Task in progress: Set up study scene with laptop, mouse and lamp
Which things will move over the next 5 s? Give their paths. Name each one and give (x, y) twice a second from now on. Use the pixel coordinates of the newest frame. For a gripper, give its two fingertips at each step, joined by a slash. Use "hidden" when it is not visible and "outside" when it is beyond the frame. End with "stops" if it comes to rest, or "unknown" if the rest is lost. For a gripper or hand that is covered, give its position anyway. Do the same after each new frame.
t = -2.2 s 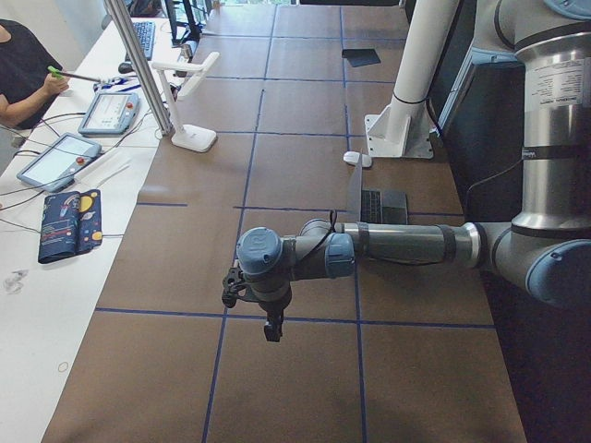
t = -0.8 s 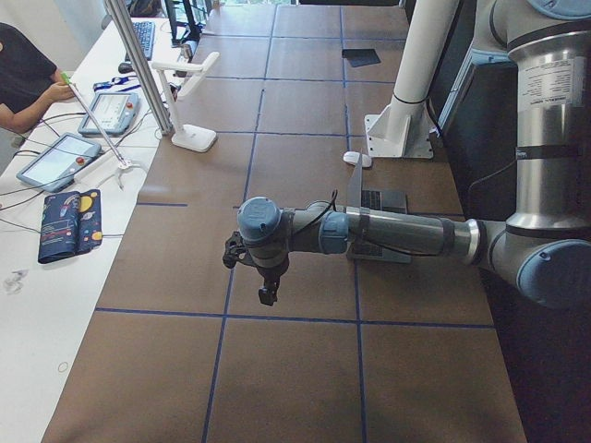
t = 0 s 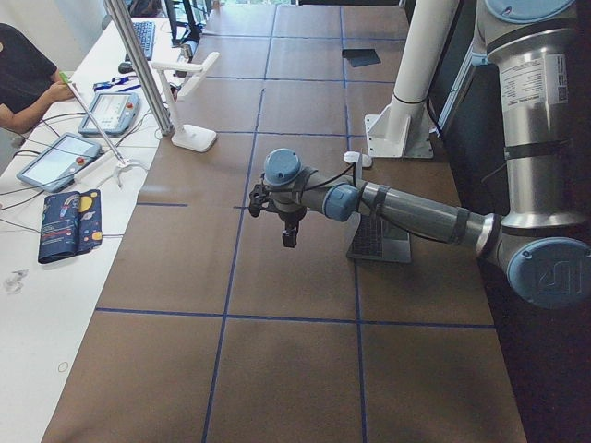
grey laptop: (377, 221) (377, 221) (377, 221) (377, 221) (377, 221) (377, 221) (377, 221) (377, 221) (367, 224) (353, 223) (329, 210)
robot's left gripper: (298, 238)/(302, 211) (331, 214)/(324, 189) (348, 195)/(331, 174) (361, 186)/(341, 170) (374, 180)/(350, 168) (375, 181)/(350, 172) (372, 186)/(349, 180) (368, 190)/(352, 186) (356, 188)/(354, 187) (339, 183)/(337, 182) (314, 167)/(312, 167)

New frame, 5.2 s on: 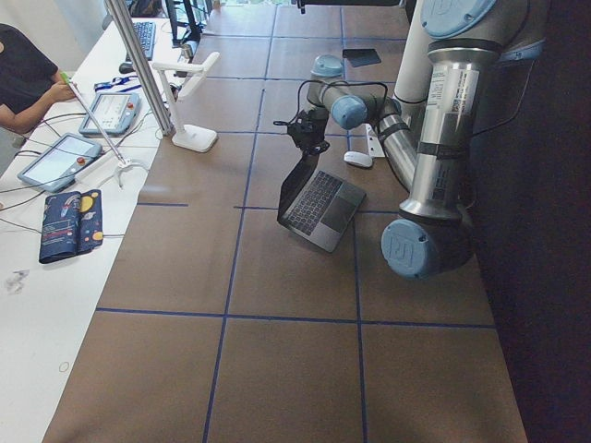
grey laptop: (319, 204) (288, 175) (278, 156) (277, 143) (276, 130) (274, 129) (271, 129) stops
robot's left gripper: (297, 156)/(295, 155) (268, 130)/(267, 130) (262, 106)/(261, 105) (262, 99)/(261, 98) (256, 98)/(255, 98) (251, 97)/(250, 97) (256, 98)/(246, 95) (266, 90)/(245, 82) (282, 93)/(262, 83) (312, 111)/(297, 97) (331, 128)/(321, 113)
robot's right gripper: (304, 13)/(301, 8) (303, 14)/(300, 8) (303, 14)/(300, 9) (303, 15)/(300, 9) (303, 15)/(300, 10) (303, 15)/(300, 10) (302, 15)/(299, 9) (300, 14)/(297, 9) (300, 16)/(297, 10) (303, 28)/(302, 23) (316, 40)/(317, 34)

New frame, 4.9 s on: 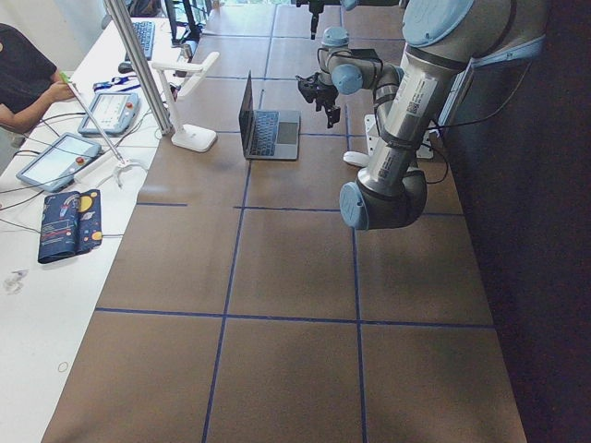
black mouse pad: (361, 57) (361, 57) (361, 57) (361, 57) (361, 57) (361, 57) (358, 59) (348, 66) (319, 77) (288, 89) (281, 93)
robot's left gripper: (328, 126)/(317, 111) (340, 132)/(332, 116) (339, 133)/(338, 116) (341, 138)/(341, 121) (341, 138)/(341, 122) (342, 136)/(342, 120) (342, 136)/(342, 119) (344, 143)/(346, 127) (347, 144)/(350, 129) (350, 145)/(353, 129) (351, 147)/(355, 132)
robot's right gripper: (312, 38)/(313, 32) (329, 44)/(329, 37) (340, 47)/(339, 39) (345, 54)/(344, 46) (348, 55)/(347, 48) (350, 54)/(350, 52) (349, 54)/(349, 54) (336, 61)/(336, 61) (311, 72)/(311, 72) (281, 81)/(281, 81) (265, 87)/(265, 87)

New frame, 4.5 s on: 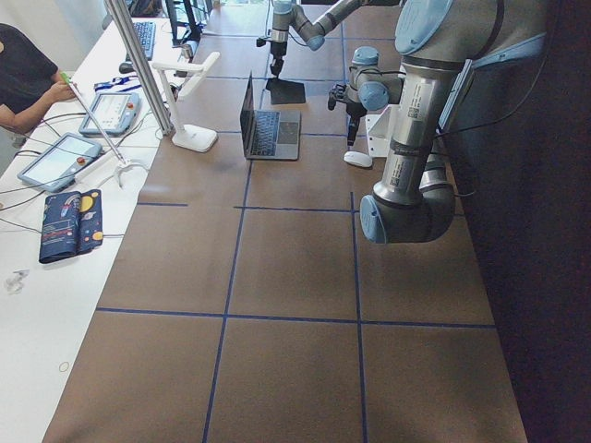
white computer mouse: (357, 160) (357, 160) (357, 160) (357, 160) (357, 160) (357, 159) (355, 156) (353, 153) (339, 135) (319, 110) (303, 96)
black mouse pad: (285, 90) (280, 93) (275, 96) stops
robot's left gripper: (350, 145)/(353, 129) (351, 147)/(355, 132) (357, 159)/(364, 146) (357, 162)/(363, 147) (356, 166)/(362, 152) (356, 167)/(362, 153) (356, 167)/(362, 155) (357, 165)/(361, 156) (342, 144)/(346, 134) (324, 121)/(327, 111) (306, 104)/(308, 94)
robot's right gripper: (278, 82)/(278, 82) (265, 87)/(265, 87) (259, 82)/(264, 80) (258, 71)/(265, 68) (258, 71)/(266, 68) (258, 71)/(266, 68) (259, 71)/(266, 68) (259, 70)/(266, 67) (257, 62)/(265, 60) (255, 46)/(263, 45) (258, 39)/(265, 37)

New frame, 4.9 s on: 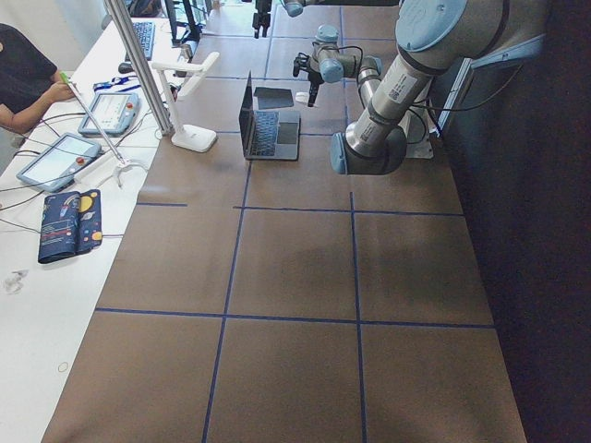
white computer mouse: (307, 98) (289, 90) (280, 89) (277, 90) (273, 91) (274, 94) (274, 95) (274, 95) (274, 95) (274, 95) hidden
robot's left gripper: (311, 107)/(313, 98) (291, 95)/(292, 86) (281, 94)/(283, 85) (276, 99)/(277, 89) (276, 100)/(276, 90) (277, 98)/(277, 88) (278, 97)/(278, 82) (280, 86)/(281, 71) (290, 88)/(291, 71) (287, 100)/(289, 81) (274, 129)/(279, 109)
robot's right gripper: (257, 39)/(264, 38) (259, 38)/(266, 36) (260, 38)/(267, 37) (262, 39)/(269, 37) (264, 40)/(271, 38) (264, 40)/(271, 38) (264, 39)/(271, 37) (262, 33)/(269, 32) (261, 26)/(268, 26) (264, 22)/(271, 22) (270, 21)/(276, 20)

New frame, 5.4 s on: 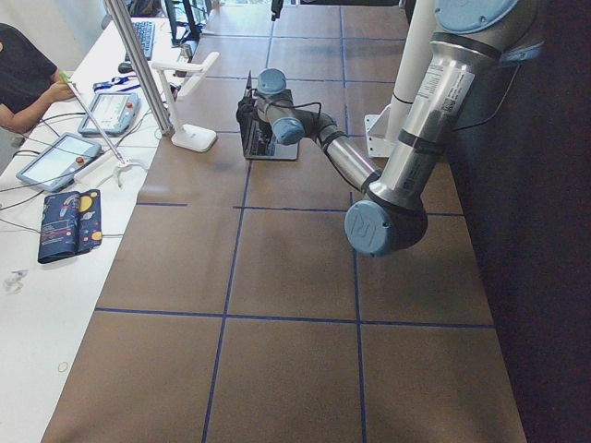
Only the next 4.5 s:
robot's left gripper: (262, 161)/(270, 142) (248, 209)/(261, 190) (234, 248)/(249, 225) (237, 289)/(250, 260) (253, 311)/(260, 279) (265, 310)/(269, 278) (266, 306)/(272, 274) (268, 306)/(273, 274) (266, 305)/(273, 273) (267, 311)/(273, 279)
robot's right gripper: (275, 20)/(278, 16) (282, 8)/(282, 1) (295, 10)/(295, 3) (302, 10)/(301, 4) stops

